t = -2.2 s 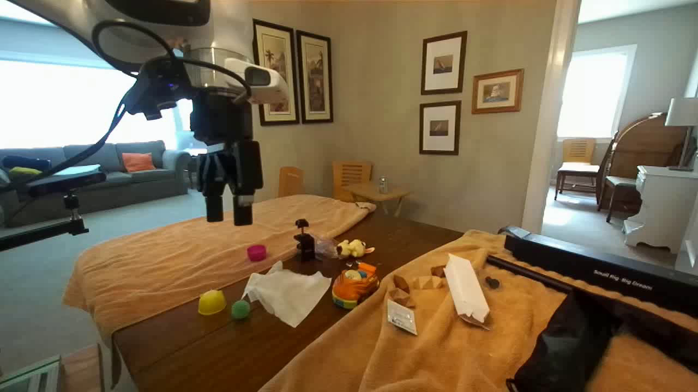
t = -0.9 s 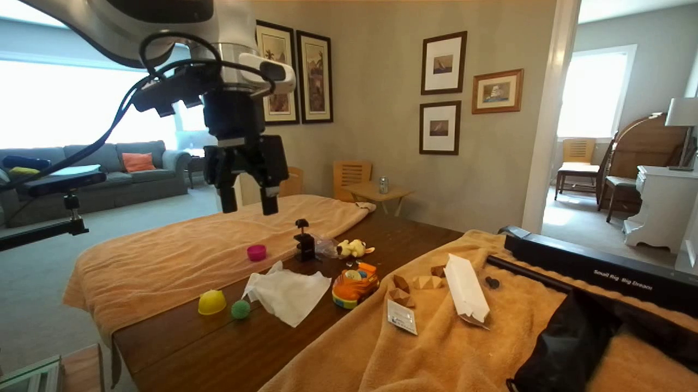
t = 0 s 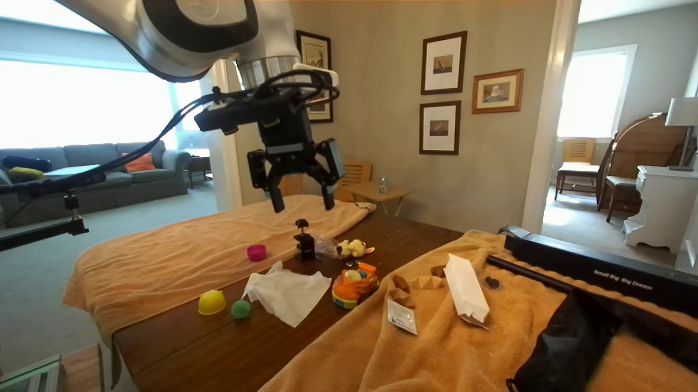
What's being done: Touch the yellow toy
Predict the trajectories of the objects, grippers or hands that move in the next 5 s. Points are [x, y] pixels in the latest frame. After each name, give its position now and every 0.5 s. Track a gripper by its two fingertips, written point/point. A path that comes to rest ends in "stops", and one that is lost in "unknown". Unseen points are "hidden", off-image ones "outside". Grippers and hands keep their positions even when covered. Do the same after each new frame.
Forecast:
gripper: [330, 208]/[284, 211] [351, 206]/[305, 211] [379, 221]/[345, 217] [382, 225]/[354, 219] [385, 225]/[357, 219] [389, 224]/[361, 218] [375, 220]/[350, 215] [368, 217]/[344, 212] [368, 215]/[344, 211] [377, 219]/[355, 212] [367, 231]/[351, 220]

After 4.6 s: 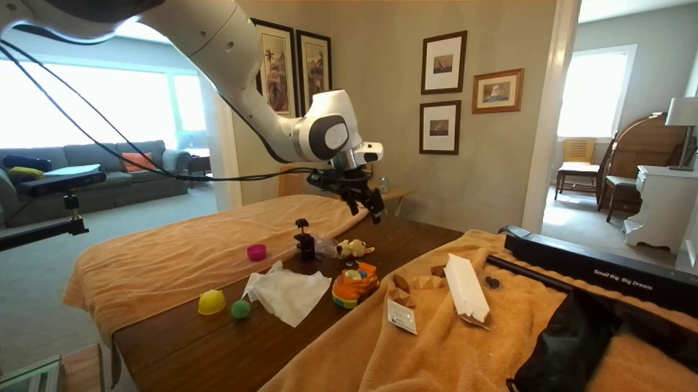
gripper: [376, 222]/[356, 214] [365, 231]/[350, 221] [361, 238]/[346, 228] [362, 244]/[347, 235] [364, 247]/[348, 238] [366, 250]/[350, 241] [366, 249]/[356, 244] [365, 248]/[360, 246] stops

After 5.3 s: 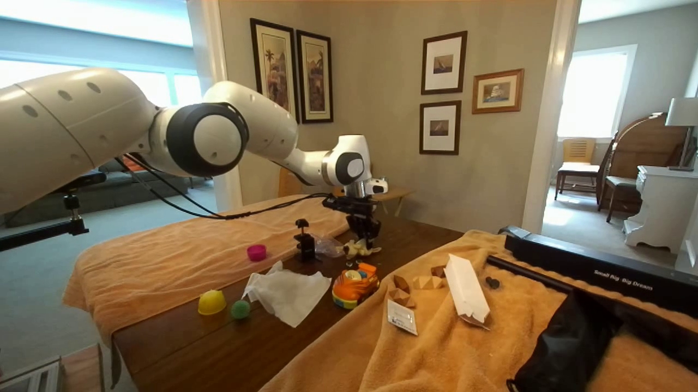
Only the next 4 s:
gripper: [369, 248]/[363, 246] [375, 245]/[359, 240] [374, 229]/[357, 224] [363, 196]/[347, 192] [349, 194]/[333, 190] [338, 198]/[319, 193] [329, 205]/[309, 200] stops

